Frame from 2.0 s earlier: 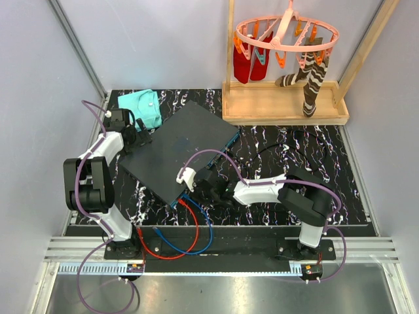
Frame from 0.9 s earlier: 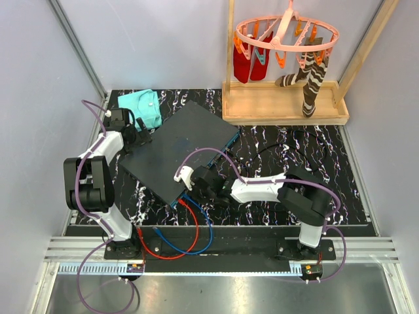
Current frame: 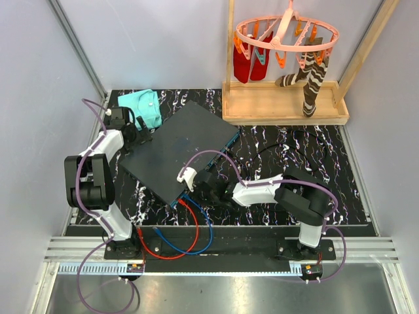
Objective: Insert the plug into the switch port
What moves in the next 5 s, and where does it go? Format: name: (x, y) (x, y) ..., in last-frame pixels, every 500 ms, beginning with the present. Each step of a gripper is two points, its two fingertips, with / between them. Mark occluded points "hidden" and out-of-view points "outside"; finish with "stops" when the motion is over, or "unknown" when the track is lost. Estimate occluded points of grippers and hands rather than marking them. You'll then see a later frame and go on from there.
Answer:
left gripper: (151, 139)/(130, 151) (153, 140)/(131, 152) (153, 141)/(132, 152) (169, 140)/(151, 151) (185, 139)/(171, 149) (194, 146)/(183, 153) (202, 153)/(195, 158) (205, 162)/(202, 165) (199, 168)/(196, 172) (197, 171)/(193, 176) (187, 174)/(180, 181)
right gripper: (190, 193)/(193, 197) (190, 193)/(193, 197) (189, 192)/(192, 196) (205, 182)/(208, 188) (221, 173)/(225, 181) (218, 169)/(225, 177) (213, 165)/(223, 174) (218, 162)/(227, 170) (237, 160)/(241, 165) (238, 160)/(243, 164) (233, 162)/(237, 168)

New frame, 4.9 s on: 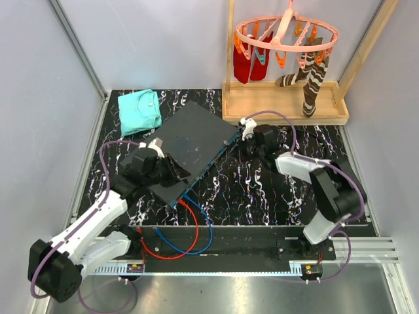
left gripper: (191, 175)/(185, 180) (174, 173)/(163, 184) (159, 152)/(143, 163) (155, 142)/(132, 156) (155, 143)/(132, 157) (155, 142)/(133, 156) (155, 141)/(133, 156) (156, 140)/(134, 155) (157, 139)/(136, 152) (158, 139)/(137, 151) (154, 137)/(132, 149)
right gripper: (240, 155)/(244, 160) (209, 187)/(214, 195) (205, 195)/(210, 201) (194, 195)/(198, 199) (191, 194)/(195, 199) (189, 194)/(193, 198) (188, 193)/(192, 197) (187, 192)/(191, 197) (186, 192)/(190, 196) (189, 193)/(193, 197) (194, 195)/(198, 200)

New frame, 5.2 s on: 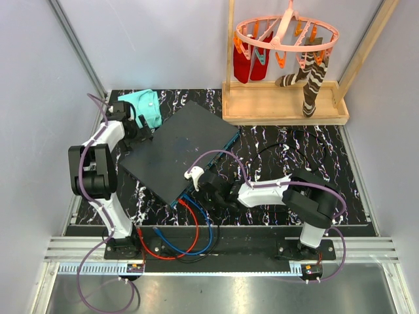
dark gray network switch: (180, 152) (180, 152) (179, 151) (179, 151) (179, 151) (179, 151) (179, 151) (180, 152) (183, 156) (185, 159) (185, 159)
red cable: (174, 236) (174, 236) (172, 236) (172, 235) (172, 235) (172, 235) (172, 235) (173, 236) (185, 238) (194, 240) (194, 240)
blue cable: (189, 231) (189, 231) (187, 230) (187, 230) (187, 230) (187, 230) (187, 230) (188, 230) (198, 233) (206, 235) (206, 235)
left gripper: (152, 136)/(130, 148) (155, 136)/(133, 148) (155, 135)/(134, 145) (155, 135)/(134, 145) (155, 135)/(134, 145) (155, 135)/(134, 145) (155, 135)/(134, 145) (156, 137)/(136, 146) (160, 139)/(140, 148) (165, 149)/(145, 157) (177, 157)/(159, 164)
right gripper: (196, 196)/(200, 201) (195, 195)/(199, 200) (189, 192)/(195, 199) (188, 186)/(196, 197) (188, 181)/(197, 196) (189, 177)/(198, 195) (193, 180)/(202, 198) (193, 180)/(202, 197) (212, 174)/(219, 188) (231, 175)/(236, 186) (234, 178)/(238, 187)

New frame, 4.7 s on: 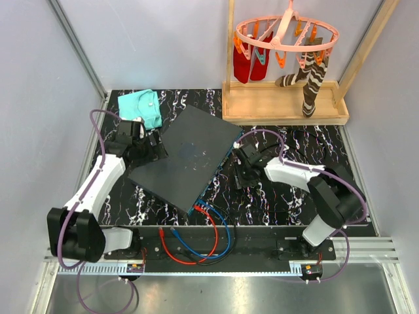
black cable with plug: (282, 155) (282, 155) (280, 155) (278, 156) (277, 156) (276, 156) (276, 156) (275, 157) (273, 159) (272, 161) (270, 163)
left gripper: (166, 156)/(148, 163) (185, 157)/(167, 165) (204, 159)/(190, 167) (216, 162)/(210, 171) (222, 167)/(217, 171) (225, 167)/(221, 170) (226, 164)/(223, 168) (204, 157)/(194, 163) (181, 149)/(166, 158) (167, 145)/(146, 155) (165, 147)/(142, 155)
right gripper: (235, 178)/(239, 188) (233, 178)/(238, 187) (229, 176)/(234, 184) (225, 174)/(228, 180) (228, 173)/(232, 183) (237, 170)/(240, 184) (238, 167)/(241, 182) (227, 178)/(230, 189) (215, 188)/(219, 196) (207, 194)/(212, 200) (205, 194)/(209, 200)

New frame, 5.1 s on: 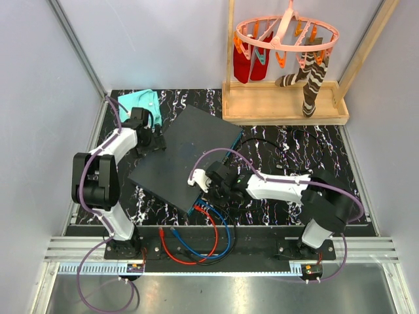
right gripper: (204, 194)/(209, 200) (202, 194)/(207, 199) (200, 192)/(205, 197) stops

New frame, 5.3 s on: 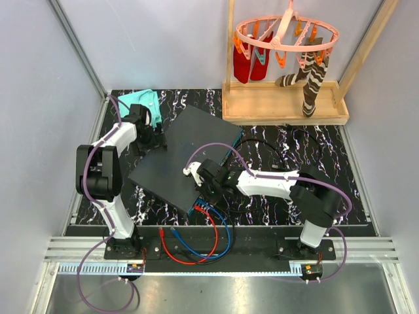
black cable with plug: (270, 164) (270, 164) (270, 164) (270, 164) (270, 164) (268, 167) (262, 172) (256, 174) (253, 174) stops
left gripper: (166, 147)/(141, 155) (166, 148)/(141, 155) (162, 143)/(137, 152) (154, 133)/(131, 142) (162, 147)/(144, 154) (168, 155)/(154, 160) (178, 154)/(165, 160) (193, 157)/(183, 163) (204, 163)/(197, 167) (212, 167)/(206, 171) (210, 169)/(206, 173)
right gripper: (198, 190)/(202, 195) (197, 190)/(202, 195) (205, 178)/(211, 187) (243, 144)/(250, 164) (264, 149)/(270, 164) (270, 159)/(276, 167) (263, 161)/(268, 166) (241, 162)/(247, 167) (224, 167)/(231, 172) (213, 171)/(220, 177) (212, 173)/(220, 182)

